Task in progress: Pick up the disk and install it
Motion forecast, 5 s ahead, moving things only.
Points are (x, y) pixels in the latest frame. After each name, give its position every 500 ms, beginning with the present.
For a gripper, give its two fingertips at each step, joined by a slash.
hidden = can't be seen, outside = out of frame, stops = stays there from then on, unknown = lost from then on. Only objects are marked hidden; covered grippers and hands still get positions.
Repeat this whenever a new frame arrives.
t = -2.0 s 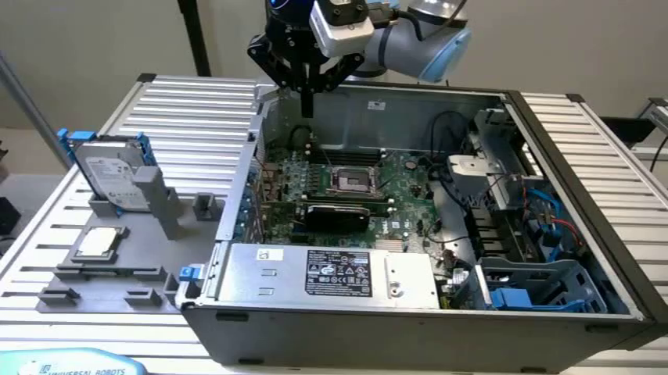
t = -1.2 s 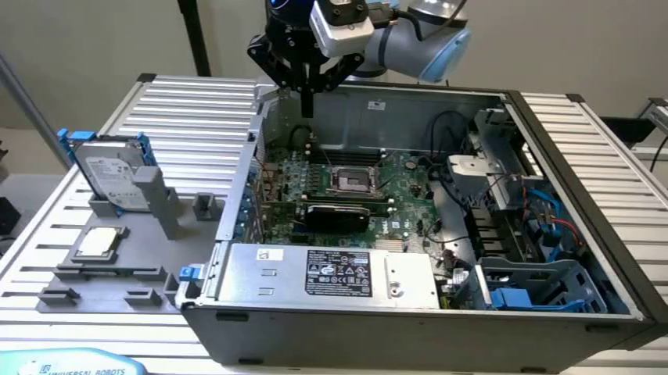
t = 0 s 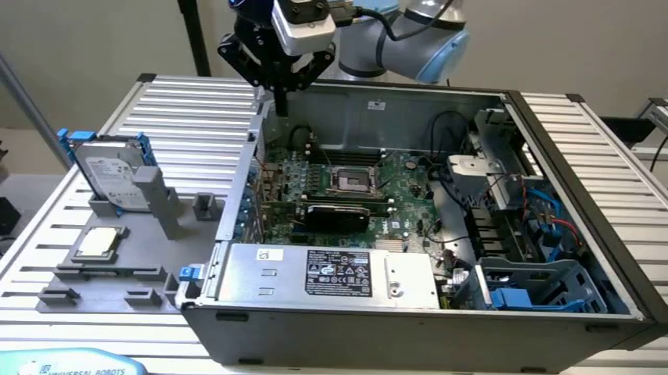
black two-finger gripper: (280, 116)/(285, 116) (261, 115)/(267, 115) (243, 113)/(249, 113) (225, 111)/(232, 111) (211, 109)/(218, 109) (197, 107)/(204, 107) (183, 105)/(190, 105) (169, 103)/(175, 103) (152, 102)/(159, 102) (135, 102)/(143, 101) (119, 101)/(126, 100)

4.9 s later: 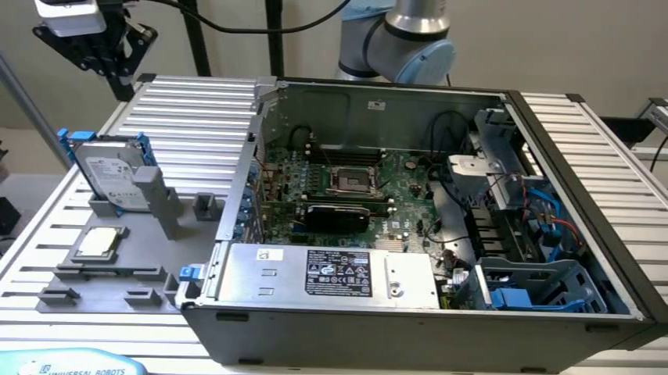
black two-finger gripper: (122, 101)/(129, 100) (107, 103)/(114, 102) (92, 105)/(99, 104) (77, 107)/(84, 106) (68, 110)/(75, 108) stops

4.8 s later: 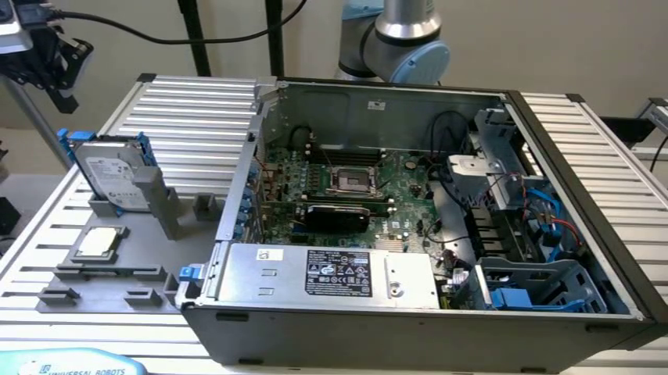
black two-finger gripper: (66, 114)/(73, 111) (68, 115)/(75, 113) (70, 117)/(76, 115) (71, 118)/(77, 117) (71, 120)/(77, 119) (72, 122)/(78, 121) stops

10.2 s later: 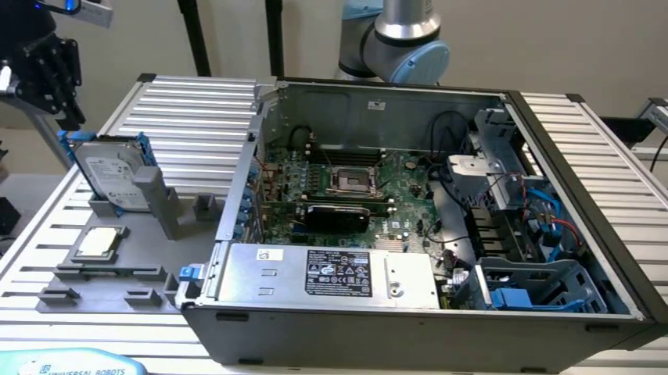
black two-finger gripper: (71, 131)/(81, 123) (72, 136)/(84, 123) (73, 141)/(87, 124) (74, 145)/(89, 125) (76, 150)/(92, 127) (79, 155)/(96, 132) (83, 159)/(99, 137) (84, 162)/(101, 139) (85, 164)/(101, 140) stops

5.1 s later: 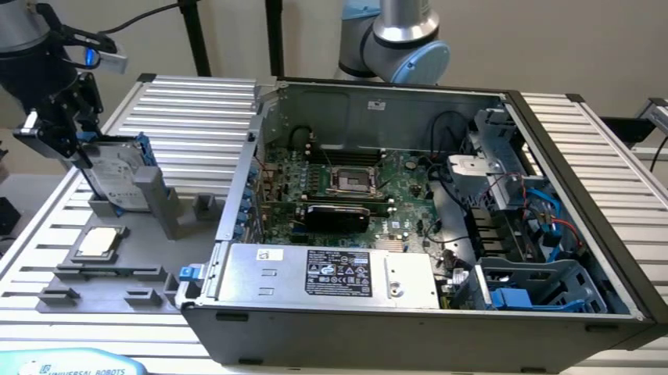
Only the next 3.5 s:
black two-finger gripper: (87, 168)/(102, 144) (87, 168)/(102, 144) (88, 167)/(100, 147) (91, 165)/(97, 153) stops

